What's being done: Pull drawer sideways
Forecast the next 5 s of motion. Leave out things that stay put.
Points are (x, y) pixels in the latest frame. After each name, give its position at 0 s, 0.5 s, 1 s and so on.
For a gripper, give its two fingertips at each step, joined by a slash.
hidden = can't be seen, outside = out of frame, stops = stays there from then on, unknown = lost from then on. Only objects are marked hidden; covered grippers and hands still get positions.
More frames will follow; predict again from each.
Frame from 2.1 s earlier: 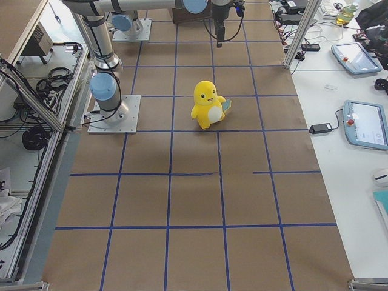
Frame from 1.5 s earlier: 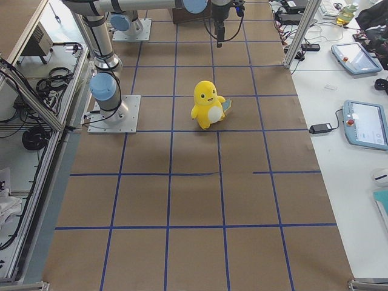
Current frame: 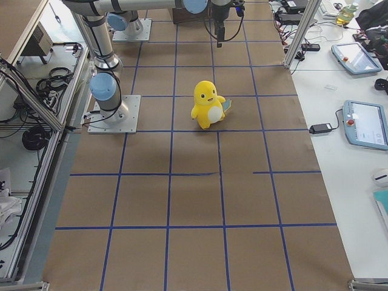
robot's left gripper: outside/(193, 12) outside/(196, 7) outside/(199, 5) outside/(198, 5) outside/(199, 5) outside/(199, 4) stops

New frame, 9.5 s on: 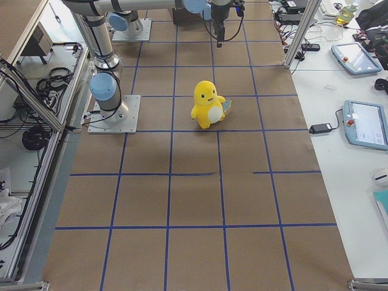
robot's left gripper: (202, 2)/(202, 5) (204, 3)/(203, 6) (204, 4)/(203, 8) (205, 5)/(204, 9) (205, 6)/(204, 9) (205, 5)/(204, 10) (206, 3)/(204, 11) (206, 10)/(205, 18) (208, 11)/(206, 20) (205, 1)/(205, 8) outside

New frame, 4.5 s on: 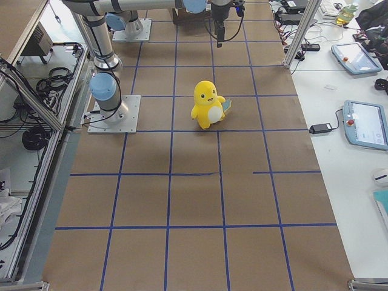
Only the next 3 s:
robot's left gripper: (206, 2)/(205, 9) outside outside outside outside stops

